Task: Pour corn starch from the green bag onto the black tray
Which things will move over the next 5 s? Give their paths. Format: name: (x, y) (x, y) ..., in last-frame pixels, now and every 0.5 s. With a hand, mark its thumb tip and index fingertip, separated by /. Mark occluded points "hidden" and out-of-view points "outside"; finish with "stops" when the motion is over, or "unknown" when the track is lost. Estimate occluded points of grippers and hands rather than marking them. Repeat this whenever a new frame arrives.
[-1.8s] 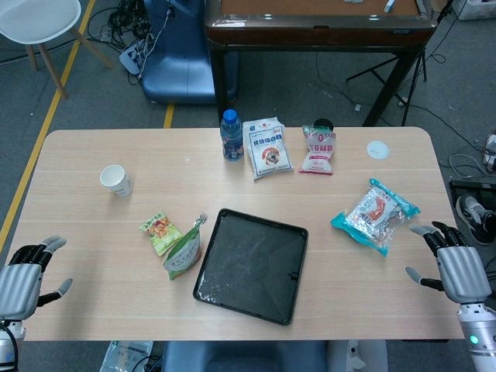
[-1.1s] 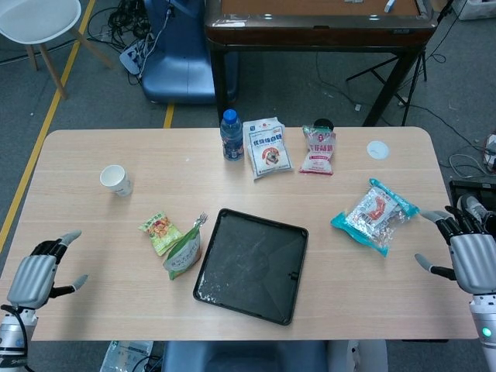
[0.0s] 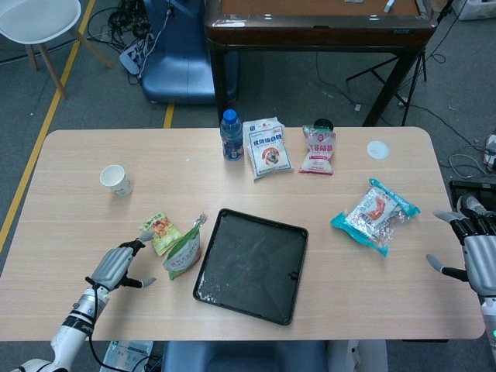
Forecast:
green corn starch bag: (183, 253) (183, 253) (183, 253) (183, 251) (183, 249) (177, 244) (187, 250) (197, 258) (200, 261) (193, 257) (190, 259)
left robot hand: (155, 279)/(154, 232) (173, 276)/(170, 229) (186, 274)/(181, 229) (190, 270)/(186, 231) (190, 263)/(187, 237) (184, 256)/(182, 234) (187, 259)/(195, 239) (192, 263)/(207, 246) (192, 264)/(210, 250) (185, 263)/(202, 244) (178, 263)/(197, 245)
right robot hand: (428, 257)/(434, 213) (434, 260)/(442, 216) (437, 261)/(446, 217) (441, 262)/(449, 218) (441, 262)/(450, 219) (440, 260)/(448, 219) (434, 259)/(441, 218) (431, 258)/(438, 218) (432, 259)/(440, 218) stops

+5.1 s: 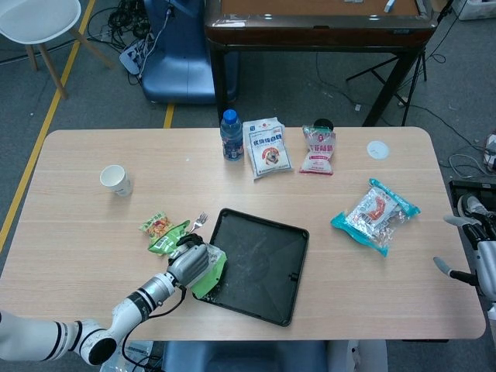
green corn starch bag: (190, 260) (187, 264) (186, 264) (185, 264) (186, 264) (186, 264) (189, 263) (194, 257) (195, 251) (186, 246) (179, 243)
left robot hand: (177, 263)/(197, 246) (173, 267)/(190, 252) (173, 266)/(186, 252) (171, 266)/(184, 252) (172, 265)/(184, 252) (172, 266)/(183, 253) (174, 266)/(186, 249) (182, 261)/(194, 242) (190, 258)/(202, 241) (187, 257)/(195, 237) (184, 255)/(187, 233)
right robot hand: (435, 259)/(444, 218) (438, 259)/(448, 219) (440, 260)/(451, 220) (441, 261)/(453, 221) (442, 261)/(453, 221) (444, 262)/(456, 222) (445, 261)/(457, 222) (443, 259)/(455, 219) stops

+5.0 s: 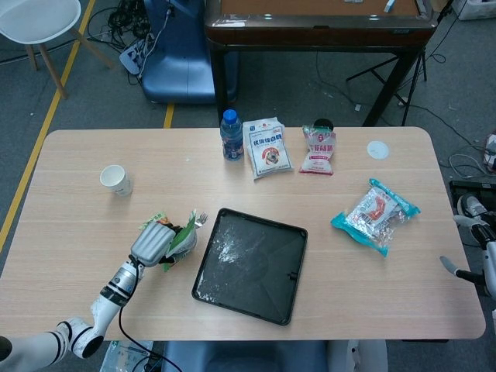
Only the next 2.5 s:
left robot hand: (184, 255)/(187, 233) (187, 260)/(188, 236) (188, 264)/(192, 232) (183, 269)/(192, 231) (174, 270)/(186, 233) (119, 265)/(121, 225)
right robot hand: (441, 257)/(453, 218) (442, 258)/(454, 219) (443, 258)/(455, 219) (441, 258)/(453, 219) (440, 257)/(453, 218) (431, 257)/(440, 218)

